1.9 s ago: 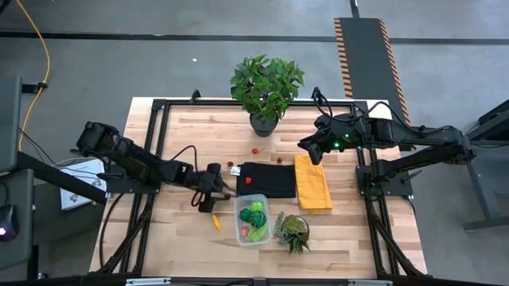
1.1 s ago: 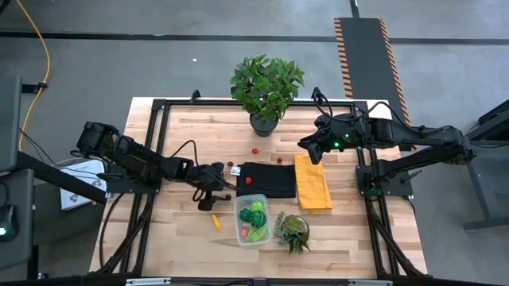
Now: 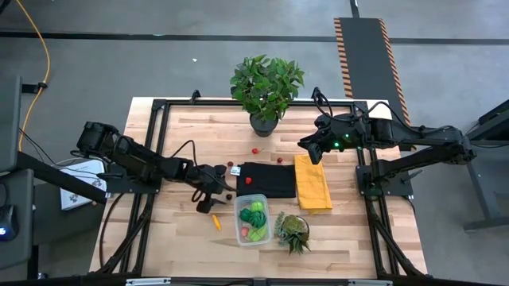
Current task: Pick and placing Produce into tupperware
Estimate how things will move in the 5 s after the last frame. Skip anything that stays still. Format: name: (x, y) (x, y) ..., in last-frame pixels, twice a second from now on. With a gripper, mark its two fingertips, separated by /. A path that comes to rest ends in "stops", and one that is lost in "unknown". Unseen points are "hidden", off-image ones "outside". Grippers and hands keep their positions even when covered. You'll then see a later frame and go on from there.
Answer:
dark purple berry: (229, 197) (229, 197) (229, 197) (229, 197) (229, 197) (229, 197) (229, 197) (229, 197) (228, 198) (227, 192) (227, 187)
robot's left gripper: (231, 191)/(226, 203) (232, 192)/(227, 203) (232, 191)/(227, 203) (232, 193)/(228, 201) (230, 196)/(227, 203) (233, 195)/(230, 202) (232, 196)/(230, 202) (231, 198)/(229, 203) (231, 198)/(229, 202) (228, 193)/(227, 198) (231, 175)/(230, 181)

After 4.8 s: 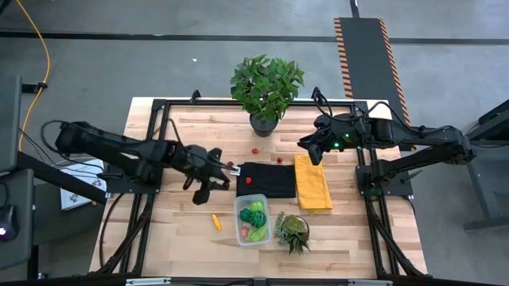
dark purple berry: (227, 187) hidden hidden hidden hidden hidden (242, 223) stops
robot's left gripper: (230, 184)/(228, 189) (233, 178)/(231, 184) (247, 199)/(246, 204) (253, 207)/(252, 213) (255, 213)/(253, 220) (256, 211)/(254, 219) (249, 198)/(249, 199) (226, 174)/(226, 174) (205, 165)/(205, 165) (201, 164)/(201, 164) (197, 165)/(197, 165)
robot's right gripper: (298, 143)/(299, 141) (297, 144)/(299, 140) (299, 145)/(300, 142) (300, 146)/(302, 143) (301, 147)/(303, 143) (301, 148)/(303, 145) (294, 163)/(295, 159) (287, 159)/(288, 155) (291, 159)/(292, 156) (294, 159)/(295, 156) (288, 161)/(290, 155)

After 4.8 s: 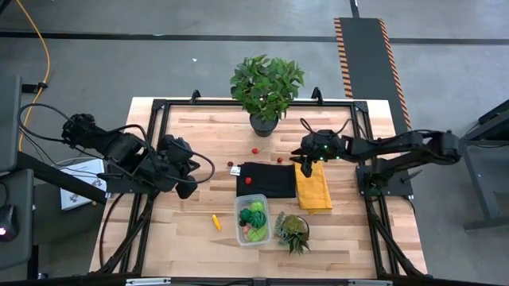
robot's right gripper: (290, 158)/(291, 154) (283, 162)/(285, 155) (278, 163)/(281, 156) (278, 164)/(281, 158) (279, 164)/(282, 157) (279, 164)/(282, 157) (278, 165)/(281, 158) (277, 164)/(279, 158) (277, 163)/(279, 158) (276, 163)/(277, 161) (271, 167)/(271, 165)

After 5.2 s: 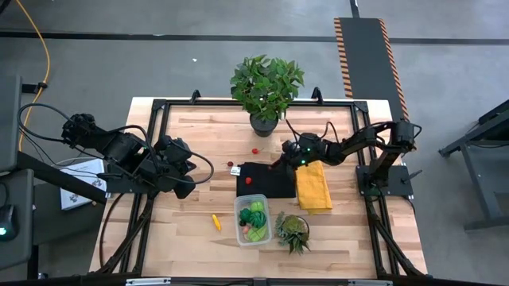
dark red raspberry: (270, 168) (263, 181) (256, 194) (253, 202) (251, 195) (251, 197) (249, 204) hidden hidden (247, 205) (247, 205)
robot's left gripper: (195, 166)/(195, 166) (195, 166)/(195, 166) (195, 166)/(195, 166) (195, 167)/(195, 167) (189, 173)/(189, 173) (184, 167)/(184, 167) (182, 163)/(182, 163) stops
robot's right gripper: (269, 170)/(269, 168) (270, 186)/(268, 184) (266, 191)/(263, 190) (254, 209)/(253, 206) (252, 197)/(252, 193) (253, 202)/(253, 199) (251, 208)/(251, 205) (249, 209)/(250, 206) (247, 210)/(248, 203) (238, 188)/(239, 182) (247, 174)/(249, 168)

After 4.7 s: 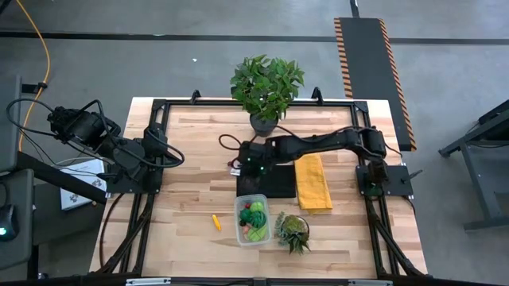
red strawberry: hidden hidden hidden hidden hidden hidden hidden hidden hidden (237, 176) (242, 194)
robot's right gripper: (245, 179)/(247, 173) (245, 176)/(248, 170) (247, 178)/(250, 173) (246, 181)/(251, 174) (247, 184)/(250, 175) (249, 184)/(251, 176) (249, 182)/(251, 175) (250, 180)/(251, 176) (244, 174)/(245, 170) (234, 176)/(234, 172) (241, 203)/(241, 199)

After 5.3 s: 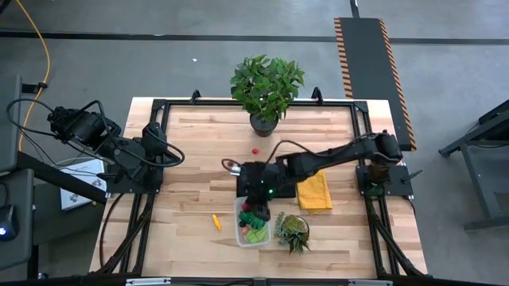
robot's left gripper: (180, 160)/(180, 160) (180, 160)/(180, 160) (181, 161)/(181, 161) (181, 161)/(181, 161) (181, 161)/(181, 161) (187, 157)/(187, 158) (199, 139)/(200, 146) (218, 148)/(218, 156) (220, 158)/(220, 165) (225, 159)/(226, 169) (229, 157)/(230, 166)
robot's right gripper: (245, 211)/(245, 206) (252, 207)/(253, 202) (253, 209)/(254, 204) (250, 212)/(252, 206) (249, 213)/(251, 204) (241, 193)/(243, 185) (259, 168)/(260, 159) (293, 147)/(296, 138) (301, 153)/(304, 147) (303, 156)/(306, 151) (303, 157)/(306, 152)

